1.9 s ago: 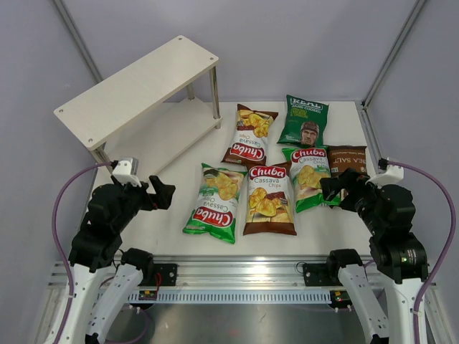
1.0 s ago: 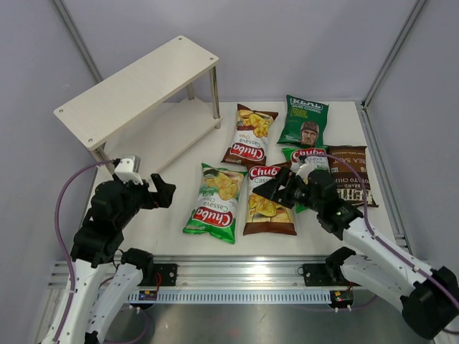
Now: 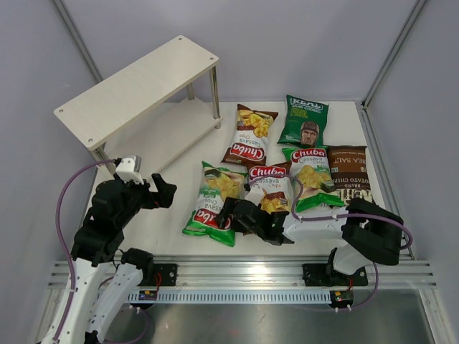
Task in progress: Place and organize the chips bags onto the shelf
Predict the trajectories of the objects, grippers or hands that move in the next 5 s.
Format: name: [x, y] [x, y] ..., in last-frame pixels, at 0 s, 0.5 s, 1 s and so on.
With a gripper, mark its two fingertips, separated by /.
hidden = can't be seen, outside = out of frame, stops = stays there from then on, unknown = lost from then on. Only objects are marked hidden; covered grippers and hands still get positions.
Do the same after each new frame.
green Chuba cassava chips bag: [216, 204] [216, 203] [216, 198] [227, 175] [234, 168] [238, 164] [233, 164] [224, 138] [192, 59] [176, 42] [176, 41]
robot's left gripper: [151, 184]/[176, 186] [151, 184]/[176, 185] [151, 184]/[176, 185] [158, 186]/[181, 187] [200, 191]/[208, 197] [217, 193]/[225, 201] [226, 196]/[226, 196] [220, 174]/[220, 174] [205, 87]/[205, 87] [184, 59]/[184, 59] [183, 59]/[184, 58]
robot's right gripper: [216, 218]/[236, 221] [217, 222]/[232, 225] [222, 217]/[228, 217] [231, 201]/[236, 200] [242, 192]/[247, 191] [241, 195]/[246, 193] [244, 196]/[250, 193] [267, 192]/[283, 184] [284, 193]/[300, 188] stops

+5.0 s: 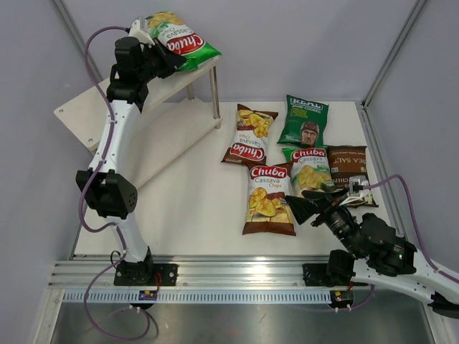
green Chuba cassava chips bag: [311, 178] [311, 178] [311, 178] [311, 178] [311, 178] [311, 178] [309, 177] [310, 182] [306, 162] [298, 148] [299, 146]
robot's left gripper: [183, 59]/[184, 58] [182, 65]/[193, 58] [166, 66]/[185, 56] [141, 91]/[164, 83] [148, 159]/[171, 156] [158, 188]/[180, 188] [159, 187]/[180, 189] [165, 186]/[185, 188] [213, 188]/[227, 191] [256, 184]/[270, 187] [282, 172]/[296, 178]
robot's right gripper: [286, 196]/[302, 191] [289, 194]/[306, 191] [274, 193]/[299, 190] [275, 178]/[298, 182] [303, 163]/[324, 175] [316, 168]/[335, 181] [311, 176]/[318, 182] [314, 178]/[318, 182] [315, 159]/[318, 163] [312, 149]/[313, 151] [314, 151]/[314, 152]

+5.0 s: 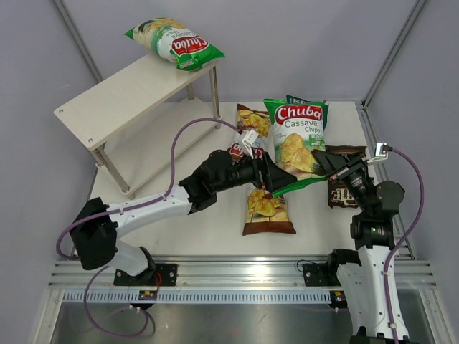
green Chuba cassava chips bag: [299, 146] [290, 144] [245, 132] [130, 59] [109, 62] [106, 66] [118, 69] [124, 68] [129, 71] stops
robot's left gripper: [283, 172]/[296, 178] [291, 177]/[292, 177] [258, 174]/[259, 175] [166, 100]/[168, 100] [125, 80]/[127, 79] [121, 82]/[122, 80] [130, 90]/[131, 87] [136, 89]/[138, 86] [139, 91]/[143, 82] [125, 98]/[138, 79] [108, 104]/[126, 87]
robot's right gripper: [314, 151]/[314, 152] [318, 152]/[321, 155] [317, 158]/[325, 163] [316, 159]/[325, 166] [315, 161]/[323, 168] [313, 163]/[322, 170] [313, 163]/[321, 171] [313, 163]/[322, 171] [314, 165]/[322, 173] [311, 164]/[321, 173] [308, 161]/[323, 173]

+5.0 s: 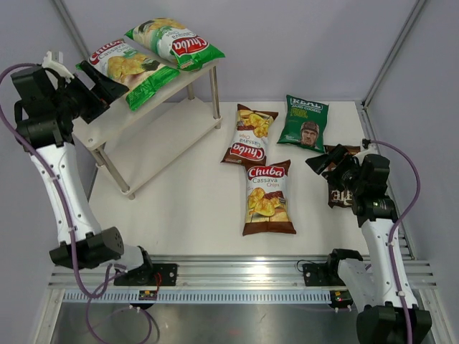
dark green REAL chips bag: [304, 123] [304, 123] [304, 123] [305, 124] [306, 125] [299, 127] [277, 133] [248, 160] [239, 168] [210, 165] [151, 120]
robot's left gripper: [108, 104]/[126, 87] [140, 163]/[163, 161] [157, 187]/[180, 188] [173, 192]/[194, 197] [173, 192]/[194, 197] [170, 191]/[192, 195] [181, 176]/[202, 180] [207, 185]/[221, 188] [222, 189]/[232, 192] [212, 186]/[216, 187] [166, 145]/[171, 146]
robot's right gripper: [308, 161]/[323, 173] [320, 147]/[337, 162] [313, 126]/[331, 138] [317, 126]/[328, 137] [311, 132]/[313, 135] [315, 128]/[316, 129] [282, 140]/[283, 141] [257, 168]/[258, 168] [251, 176]/[251, 176] [252, 171]/[262, 168] [258, 174]/[272, 172]

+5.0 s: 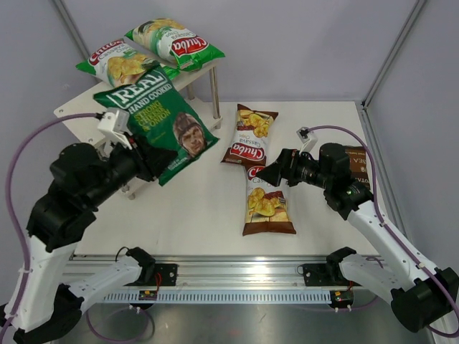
dark green REAL chips bag: [156, 123] [67, 70] [67, 91] [67, 99] [74, 104] [74, 105] [74, 105] [81, 101] [84, 98] stops
robot's left gripper: [171, 149]/[176, 150] [97, 95]/[103, 92] [84, 103]/[87, 100] [83, 109]/[85, 105] [81, 115]/[85, 104] [65, 117]/[77, 100] [67, 117]/[76, 104] [75, 114]/[83, 102] [80, 112]/[89, 100] [75, 120]/[92, 99] [50, 124]/[74, 101]

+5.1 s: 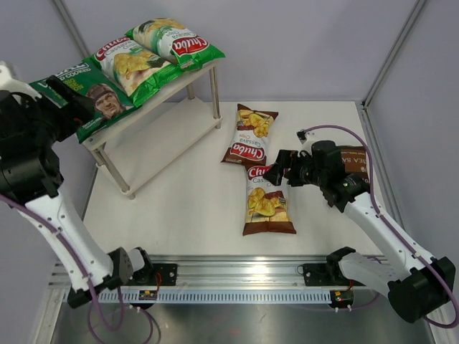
brown Chuba cassava chips bag: [268, 199] [268, 199] [267, 198] [266, 196] [267, 195] [268, 192] [256, 185] [240, 175] [226, 168] [207, 152] [196, 132]
robot's left gripper: [64, 118]/[92, 99] [168, 161]/[189, 164] [194, 200]/[209, 205] [197, 205]/[212, 207] [229, 210]/[246, 213] [250, 208]/[261, 211] [249, 207]/[255, 209] [226, 180]/[230, 180] [216, 179]/[218, 178] [202, 161]/[203, 159] [191, 134]/[192, 133]
robot's right gripper: [265, 176]/[284, 175] [277, 185]/[299, 190] [270, 203]/[288, 209] [267, 205]/[271, 207] [270, 206]/[272, 206] [271, 203]/[273, 203] [269, 202]/[275, 205] [275, 195]/[287, 199] [276, 197]/[290, 201] stops

